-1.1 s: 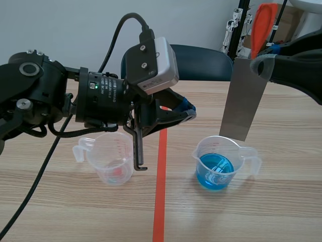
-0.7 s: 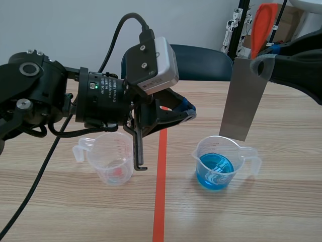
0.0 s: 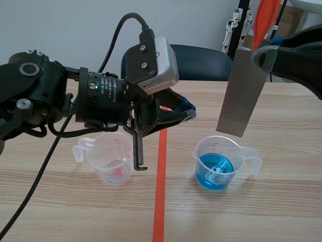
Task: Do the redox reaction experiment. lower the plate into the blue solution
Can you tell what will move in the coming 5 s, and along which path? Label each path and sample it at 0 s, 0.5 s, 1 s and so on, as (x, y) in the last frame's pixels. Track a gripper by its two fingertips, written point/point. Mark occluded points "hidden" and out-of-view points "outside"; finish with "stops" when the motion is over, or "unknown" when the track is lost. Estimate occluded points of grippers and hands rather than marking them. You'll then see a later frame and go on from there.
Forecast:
metal plate with red loop: (243, 85) (241, 92) (238, 100) (235, 108) (231, 115) (225, 121) (215, 134) (221, 140) (216, 153) (219, 154) (219, 156)
robot's left gripper: (192, 115)/(192, 115) (184, 119)/(184, 119) (147, 125)/(147, 125) (113, 145)/(113, 145) (105, 180)/(105, 180) (90, 207)/(90, 207) (101, 215)/(101, 215) (104, 217)/(107, 223) (90, 193)/(117, 241) (89, 192)/(117, 241) (88, 190)/(116, 240)
robot's right gripper: (262, 51)/(262, 51) (258, 61)/(258, 60) (259, 69)/(259, 68) (252, 81)/(252, 80) (241, 91)/(242, 90) (234, 98)/(235, 98) (224, 112)/(224, 112) (230, 118)/(230, 117) (225, 134)/(225, 134) (228, 136)/(228, 135) (228, 136)/(229, 136)

